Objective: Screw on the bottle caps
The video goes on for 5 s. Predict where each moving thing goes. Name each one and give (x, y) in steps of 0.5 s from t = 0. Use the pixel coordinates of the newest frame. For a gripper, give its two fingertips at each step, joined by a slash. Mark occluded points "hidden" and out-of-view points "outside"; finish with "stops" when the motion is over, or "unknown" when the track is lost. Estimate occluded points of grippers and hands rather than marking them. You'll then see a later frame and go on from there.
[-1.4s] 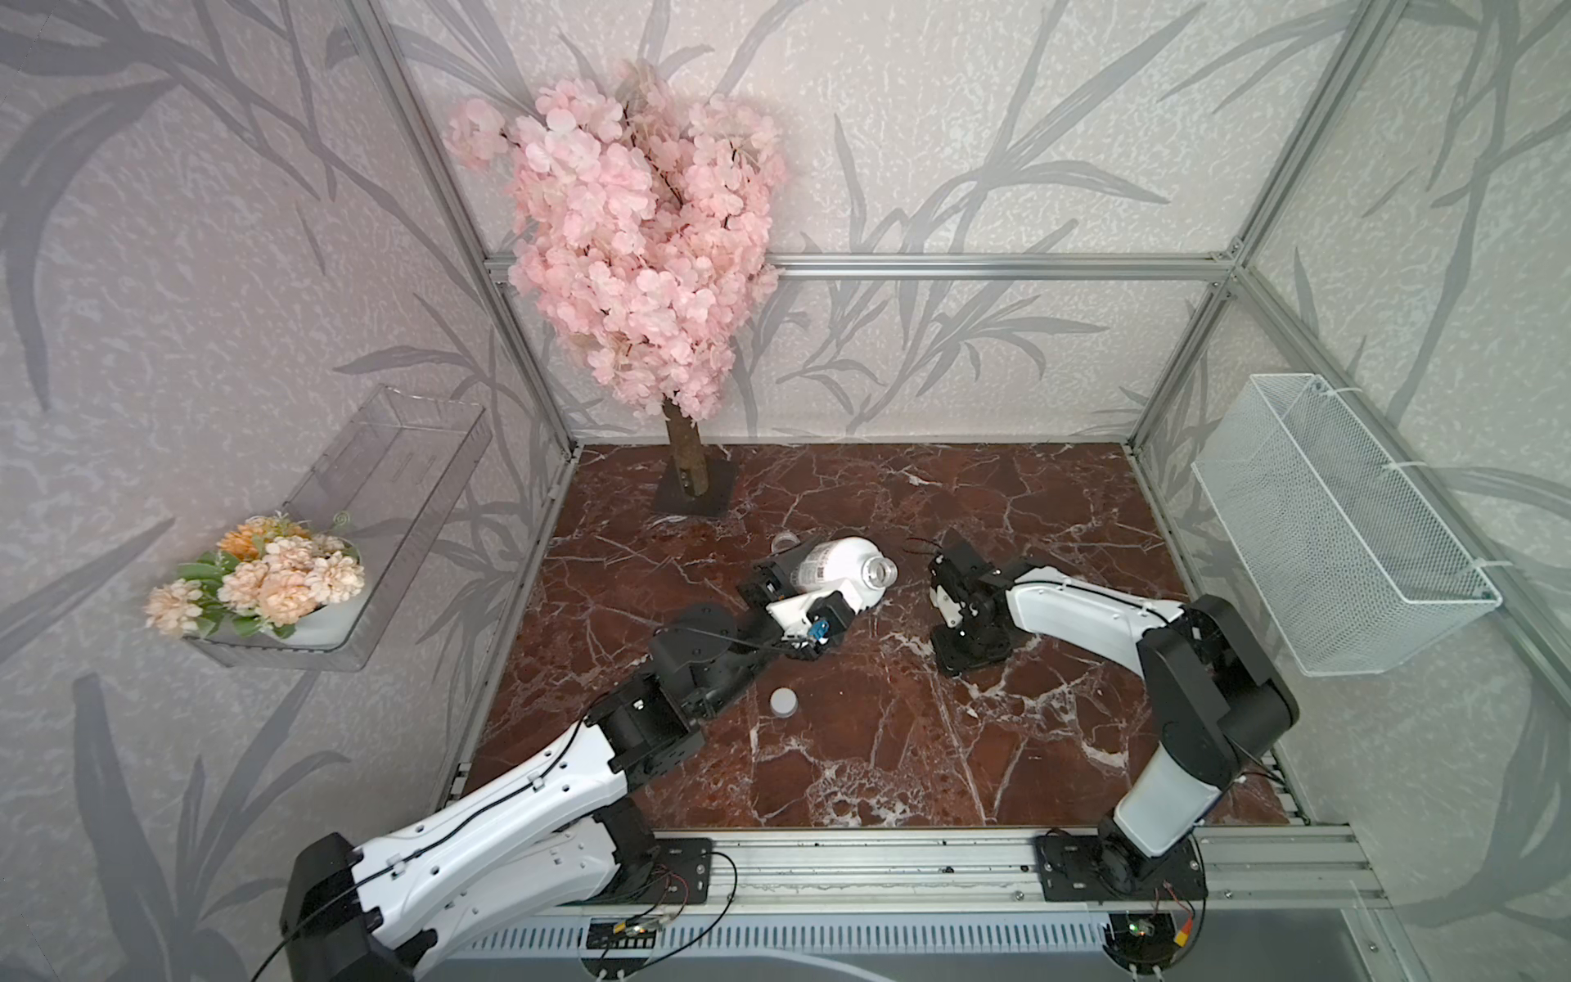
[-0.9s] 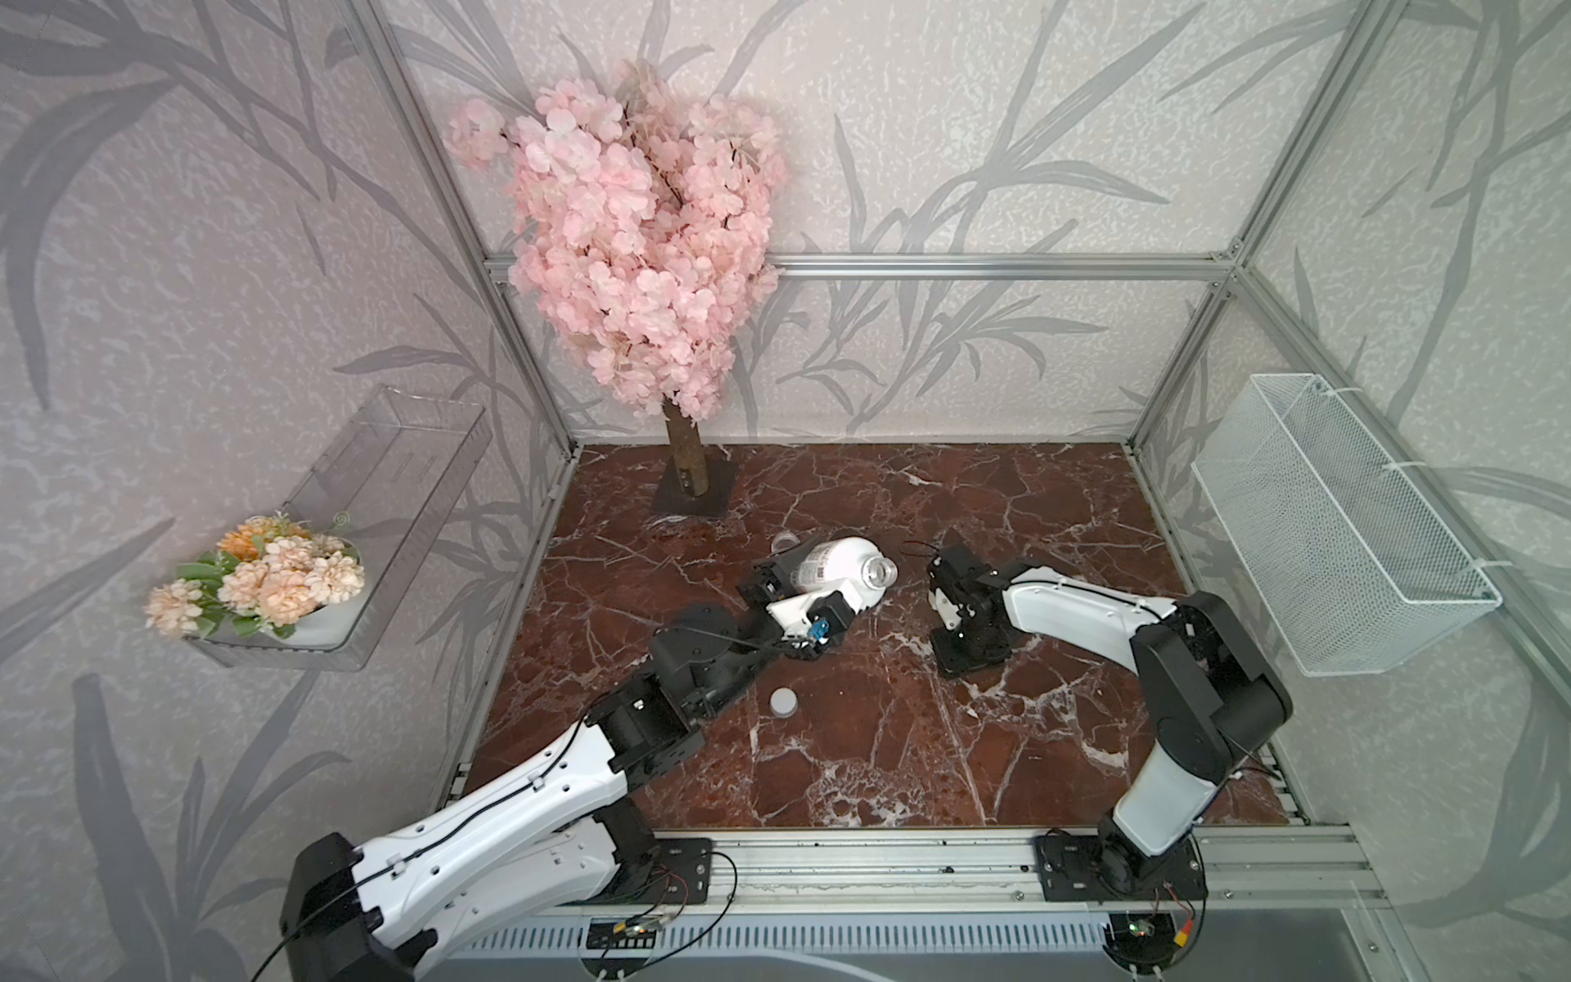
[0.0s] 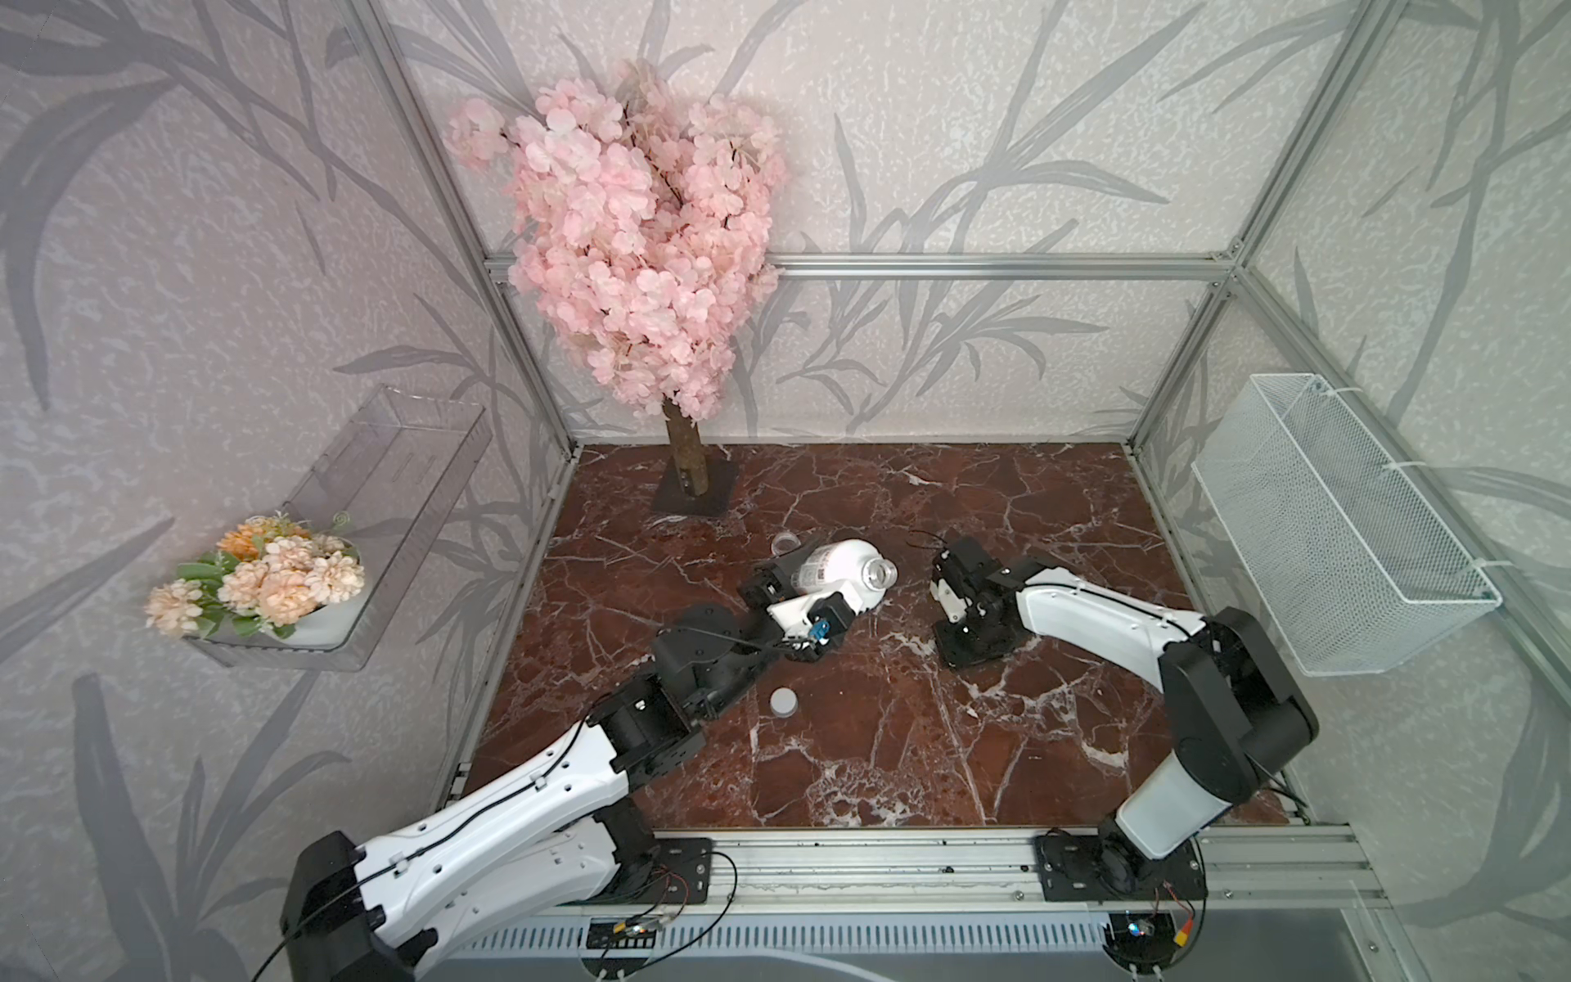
clear bottle with white label: (830, 572) (838, 583) (845, 595) (853, 604) (857, 604) (861, 604) (860, 604) (857, 606) (857, 606) (862, 597) (857, 592)
white bottle cap: hidden hidden hidden (960, 591) (948, 598) (935, 605) stops
robot's left gripper: (820, 542)/(853, 591) (828, 553)/(859, 602) (842, 570)/(867, 620) (848, 577)/(869, 629) (853, 578)/(871, 631) (857, 578)/(875, 631) (857, 578)/(874, 631) (857, 580)/(873, 633) (854, 581)/(870, 634) (858, 569)/(876, 622) (855, 566)/(874, 618)
robot's right gripper: (943, 664)/(961, 659) (943, 606)/(962, 600) (954, 592)/(971, 582) (957, 605)/(969, 589) (946, 618)/(956, 597) (934, 626)/(943, 604) (930, 625)/(939, 603) (923, 622)/(932, 600) (923, 632)/(933, 610) stops

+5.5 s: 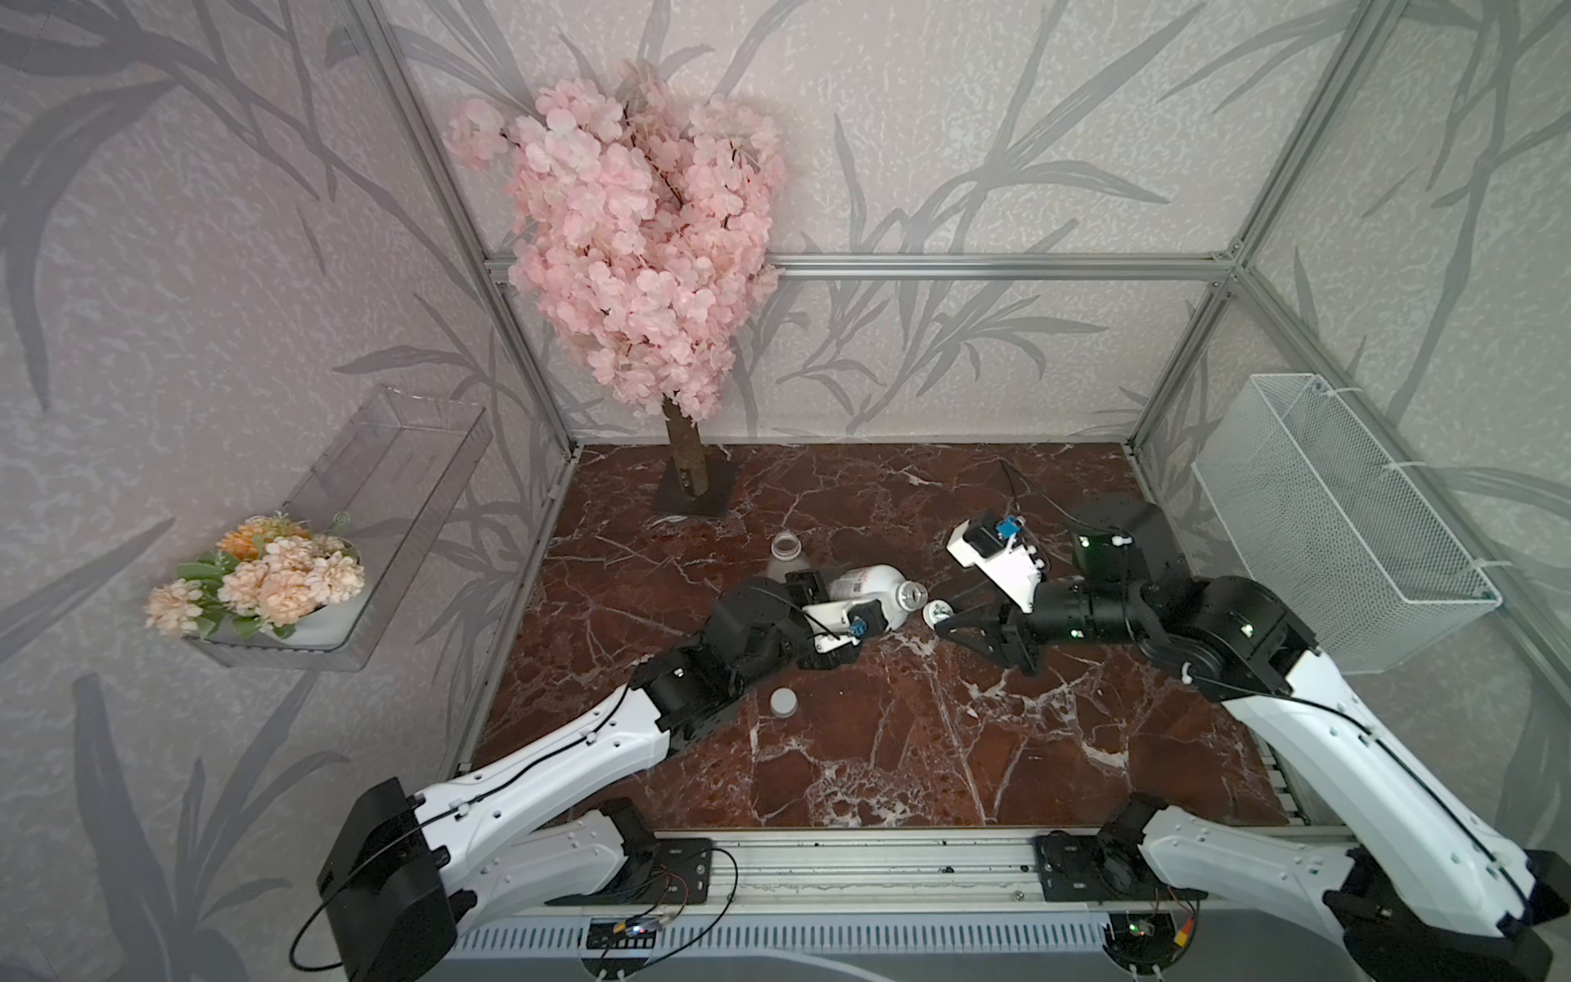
clear bottle with white label: (854, 594) (854, 597) (852, 597) (850, 597) (849, 597) (848, 598) (846, 595) (840, 575) (829, 569) (816, 571) (803, 574)
white bottle cap: (938, 614) (928, 597) (923, 598) (918, 598) (915, 600) (914, 602) (913, 604) (909, 604) (908, 612) (907, 625) (906, 638)
robot's left gripper: (850, 568)/(868, 620) (851, 570)/(869, 622) (850, 572)/(868, 624) (846, 572)/(864, 624) (847, 573)/(864, 625) (845, 575)/(859, 627) (840, 570)/(853, 620) (828, 547)/(842, 593) (843, 538)/(860, 585) (833, 539)/(854, 586) (788, 542)/(821, 585)
robot's right gripper: (937, 630)/(946, 608) (926, 615)/(936, 593) (919, 615)/(928, 593) (914, 617)/(923, 596) (915, 616)/(925, 596) (914, 622)/(924, 601) (910, 620)/(921, 604) (896, 609)/(908, 603) (916, 582)/(925, 581) (948, 597)/(962, 595) (928, 648)/(955, 638)

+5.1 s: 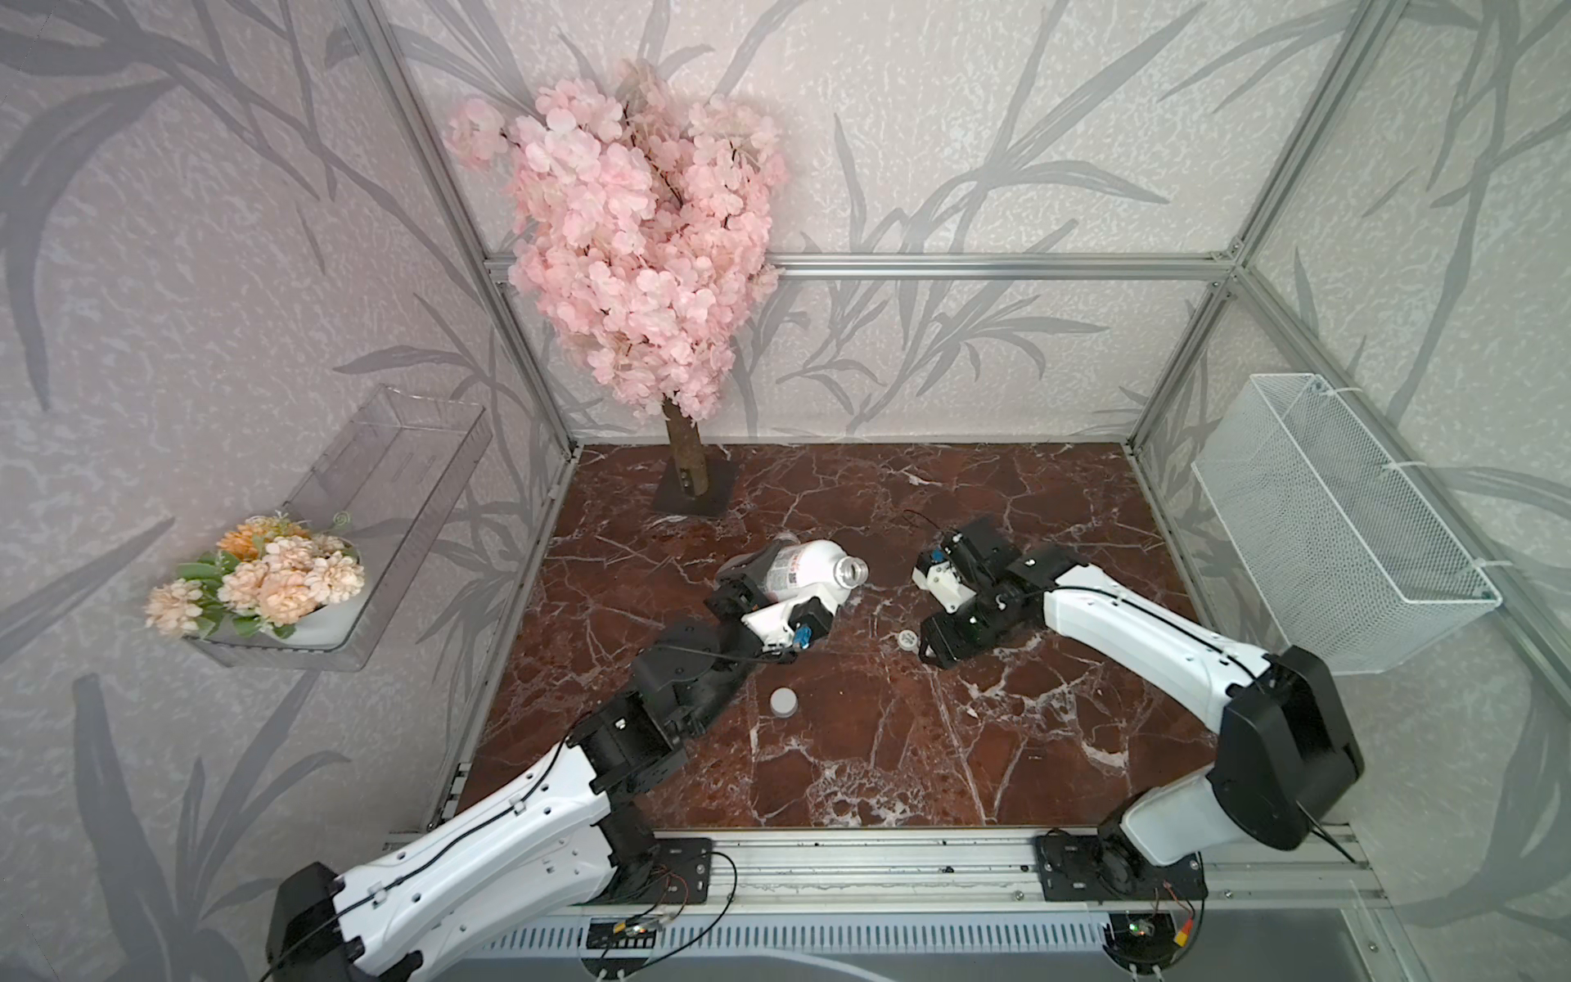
clear bottle with white label: (800, 574) (791, 576) (783, 577) (781, 577) (781, 579) (781, 579) (783, 581) (799, 591) (825, 601) (837, 597) (837, 597)
white bottle cap: (906, 641) (915, 643) (923, 646) (923, 646) (923, 646) (922, 645) (922, 631) (932, 577) (939, 567) (932, 581) (915, 594)
robot's left gripper: (780, 545)/(815, 587) (760, 553)/(798, 593) (757, 554)/(796, 593) (756, 556)/(795, 595) (755, 558)/(793, 597) (754, 558)/(793, 597) (756, 558)/(794, 597) (779, 568)/(810, 609) (815, 572)/(837, 618) stops
robot's right gripper: (923, 657)/(951, 646) (903, 654)/(932, 642) (895, 642)/(923, 630) (895, 643)/(919, 632) (895, 644)/(918, 635) (897, 644)/(916, 636) (899, 626)/(916, 620) (928, 579)/(944, 574) (936, 577)/(948, 567) (929, 590)/(939, 579) (914, 607)/(922, 593)

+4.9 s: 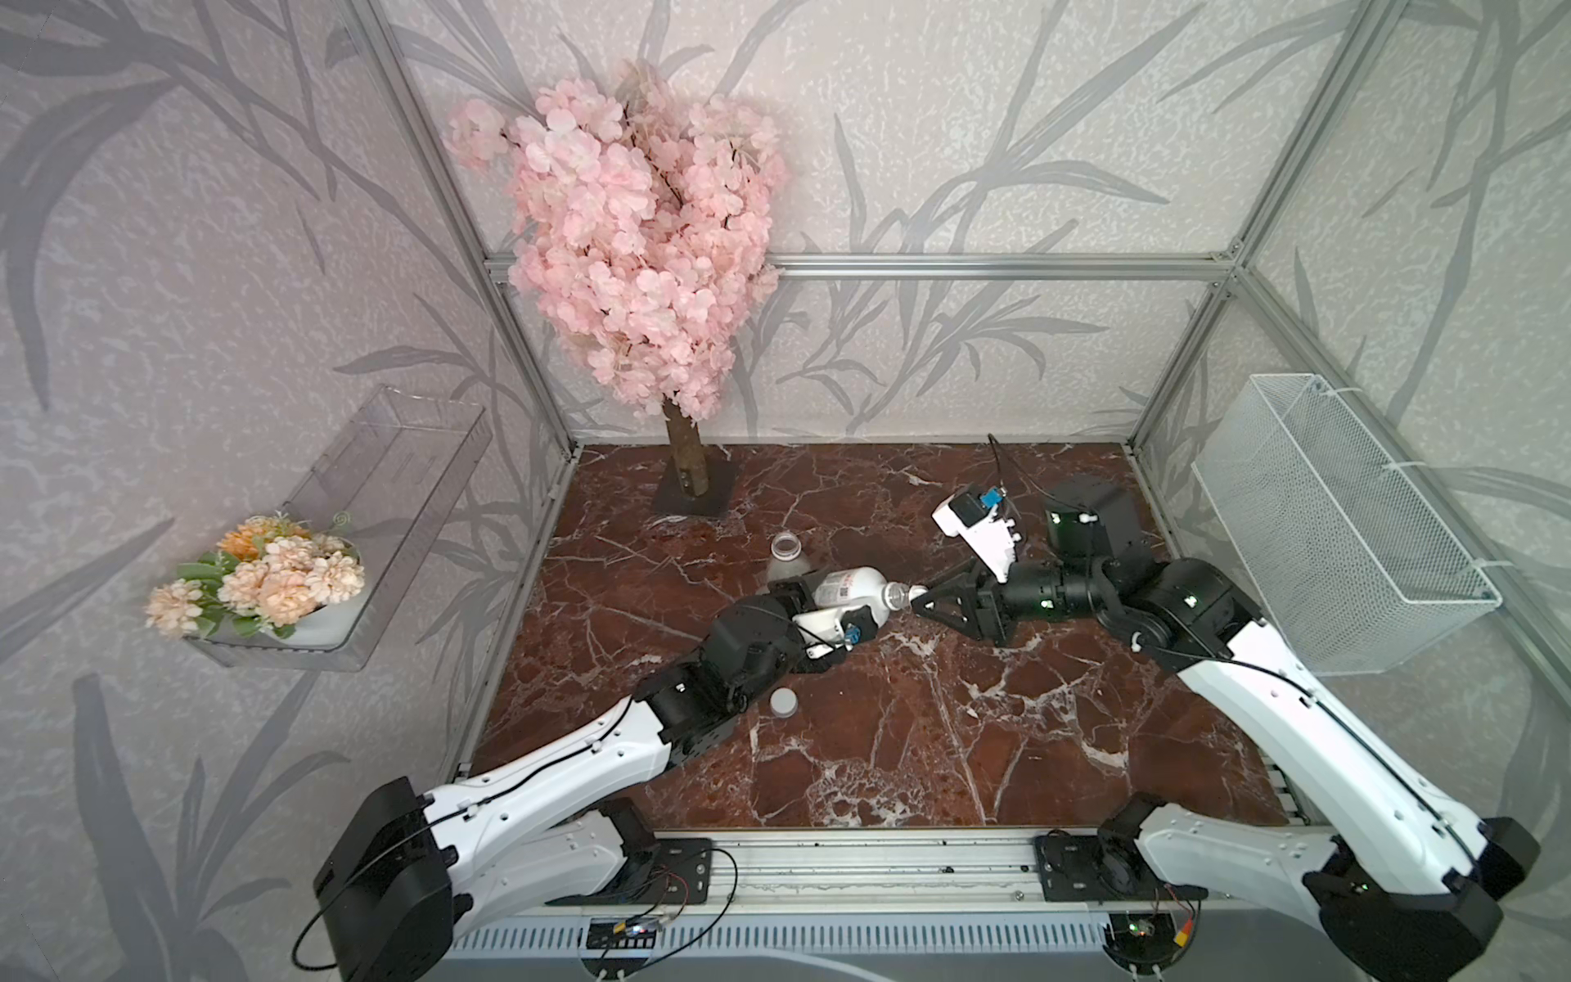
white bottle cap: (916, 594) (911, 594) (905, 594) (898, 592) (885, 588) (879, 589) (874, 584) stops
robot's right gripper: (914, 605)/(923, 591) (912, 609)/(921, 595) (903, 607)/(911, 594) (895, 601)/(904, 588) (885, 595)/(896, 583) (878, 594)/(891, 586) (877, 592)/(889, 586) (867, 578)/(878, 575) stops

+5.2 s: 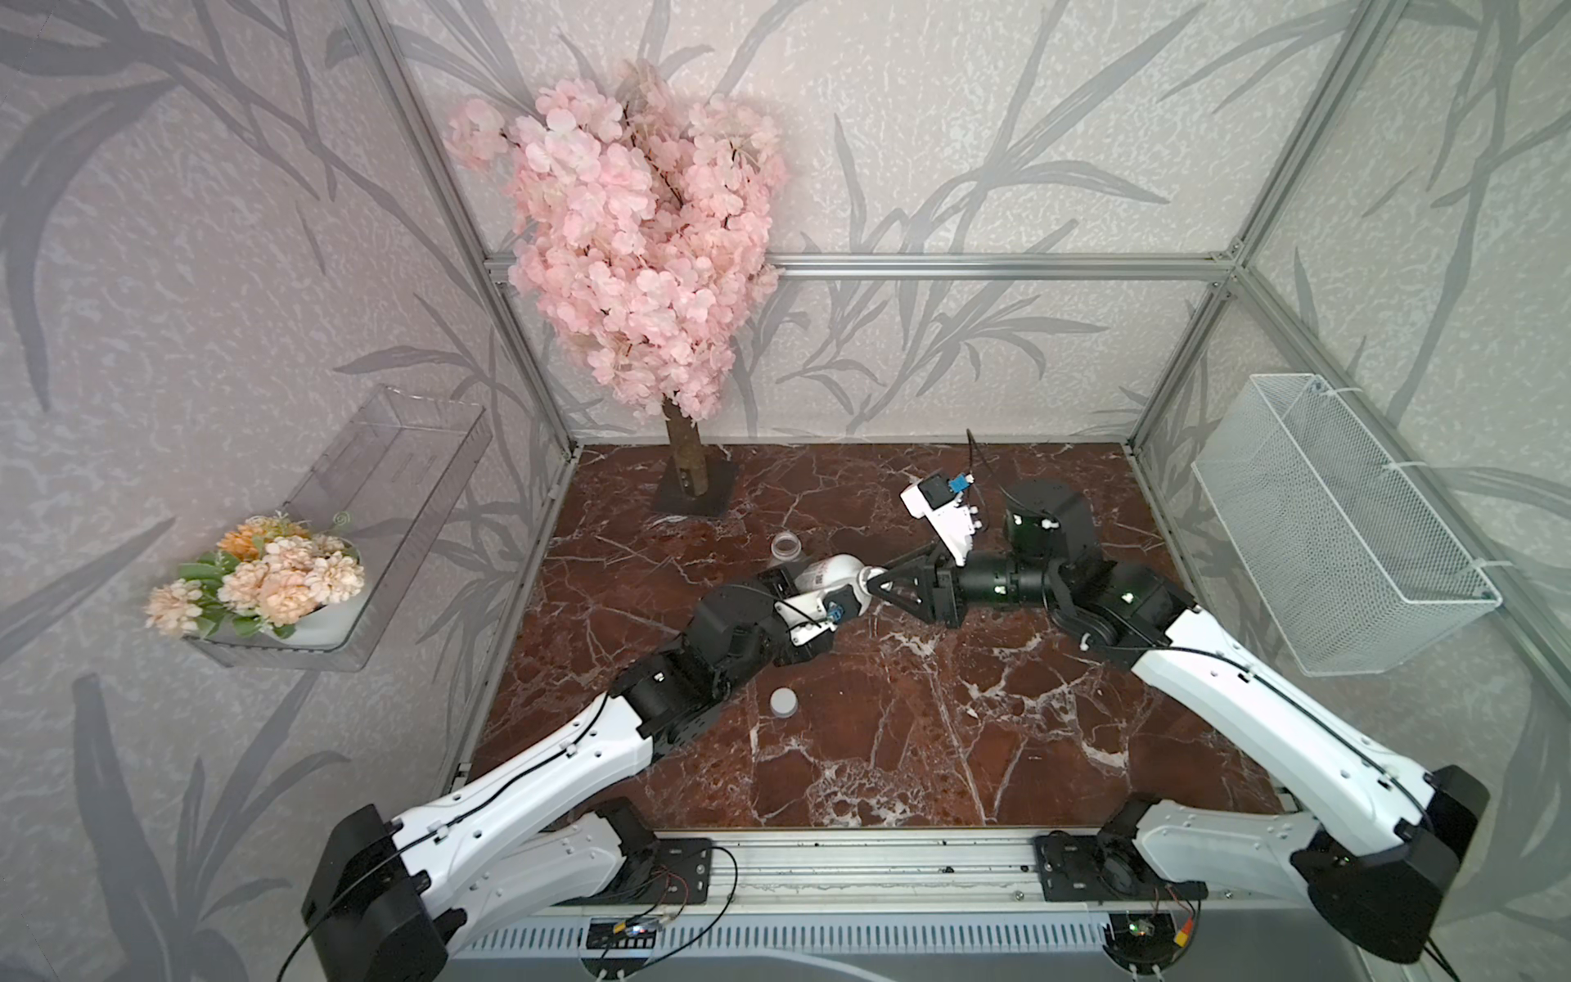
clear bottle with white label: (820, 584) (817, 587) (799, 572) (779, 550) (772, 534) (764, 518) (761, 517) (764, 539) (776, 559) (816, 590) (837, 602)
white bottle cap: (871, 579) (870, 583) (865, 569) (862, 546) (862, 521) (862, 497) (862, 495) (861, 520) (860, 553) (903, 595) (912, 605)
robot's left gripper: (813, 563)/(837, 611) (809, 566)/(828, 614) (795, 551)/(811, 597) (785, 522)/(801, 564) (776, 494)/(794, 532) (782, 486)/(796, 523) (784, 483)/(794, 518) (784, 510)/(799, 544) (794, 530)/(811, 566) (823, 564)/(838, 606) (835, 570)/(851, 619)
robot's right gripper: (866, 589)/(875, 577) (865, 593)/(876, 587) (856, 572)/(864, 576) (853, 542)/(857, 552) (855, 504)/(853, 517) (858, 486)/(855, 500) (859, 485)/(856, 501) (853, 511)/(852, 530) (847, 540)/(851, 565) (916, 517)/(919, 532) (968, 636)/(985, 610)

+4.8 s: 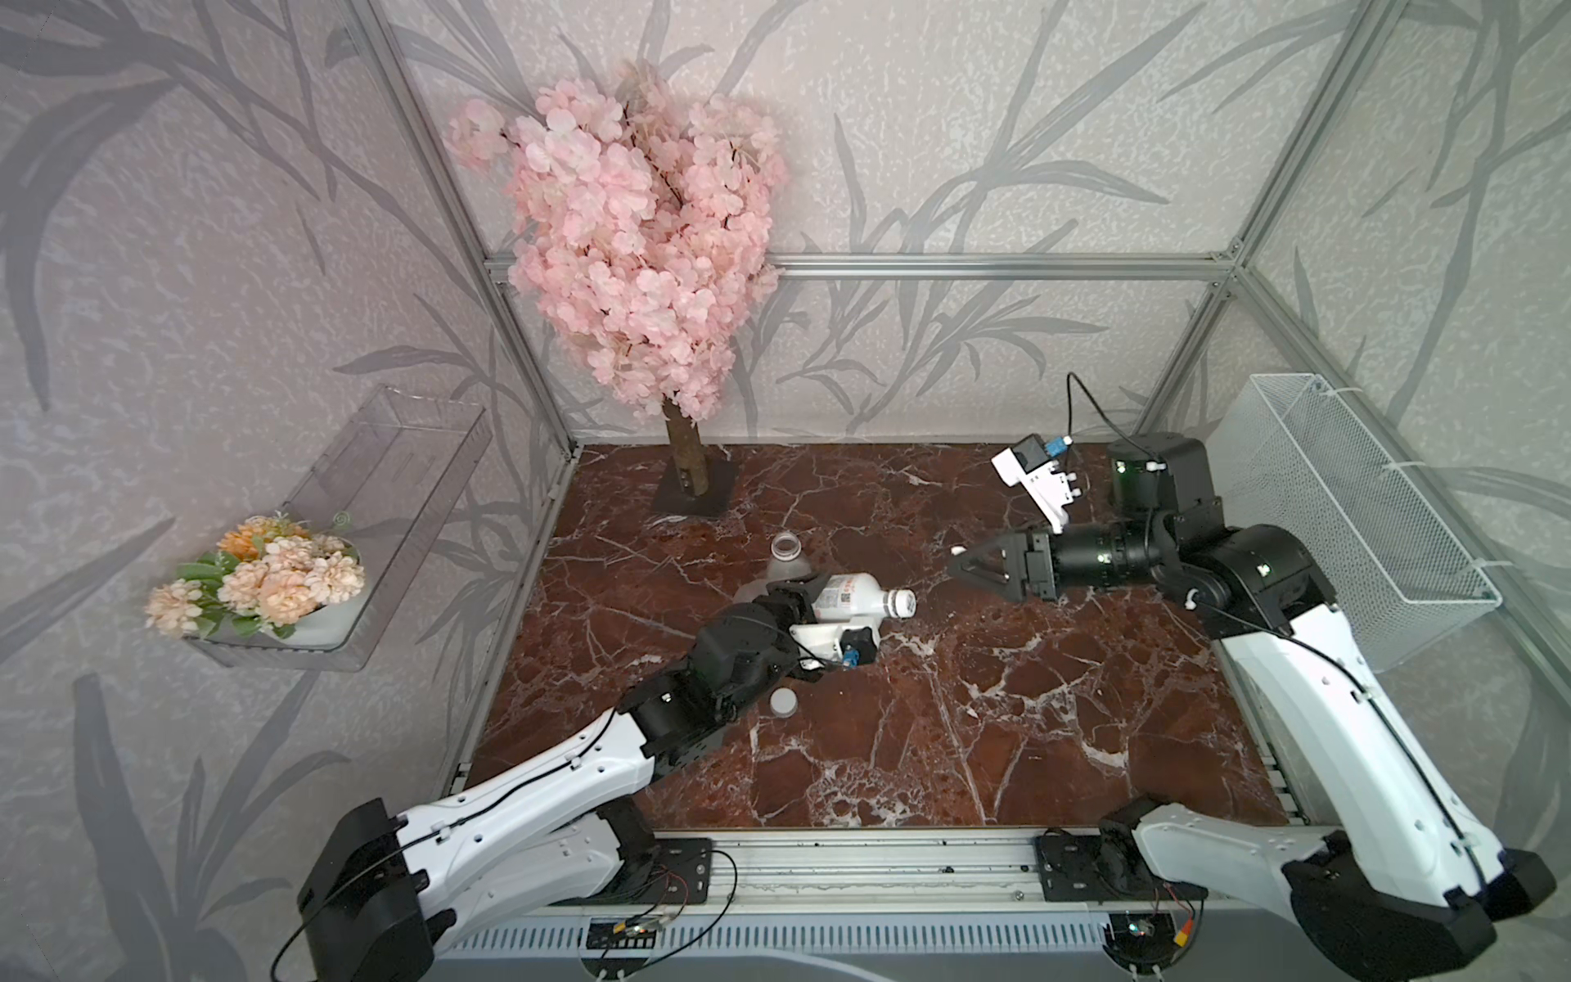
clear bottle with white label: (822, 599) (859, 606) (861, 615) (862, 616) (862, 616) (862, 616) (847, 603) (825, 584) (815, 570) (819, 580) (843, 605)
white bottle cap: (903, 604) (925, 606) (928, 615) (928, 618) (928, 619) (928, 619) (919, 606) (906, 587) (898, 572) (903, 587) (912, 607)
robot's left gripper: (827, 574)/(841, 620) (856, 580)/(868, 633) (860, 591)/(870, 645) (862, 594)/(872, 648) (863, 594)/(872, 648) (863, 594)/(872, 648) (855, 589)/(865, 642) (837, 559)/(851, 605) (826, 543)/(840, 585) (827, 553)/(844, 596) (834, 589)/(847, 637)
robot's right gripper: (948, 567)/(964, 558) (977, 661)/(989, 618) (952, 639)/(964, 591) (930, 647)/(939, 599) (925, 641)/(932, 600) (925, 630)/(929, 609) (916, 623)/(924, 605) (901, 592)/(913, 588) (892, 571)/(902, 577) (890, 570)/(905, 581) (940, 596)/(955, 574)

